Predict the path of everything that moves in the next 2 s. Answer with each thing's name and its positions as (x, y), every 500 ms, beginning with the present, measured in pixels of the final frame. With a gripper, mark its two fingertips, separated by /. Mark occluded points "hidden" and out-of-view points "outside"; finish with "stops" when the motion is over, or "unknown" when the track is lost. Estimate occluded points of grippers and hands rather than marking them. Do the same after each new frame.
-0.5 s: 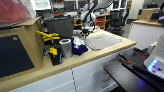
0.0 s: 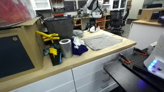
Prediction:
gripper: (95, 31)/(90, 31) (106, 21)/(99, 22) (111, 17)/(104, 19) (115, 11)/(107, 13) (116, 7)/(108, 9)

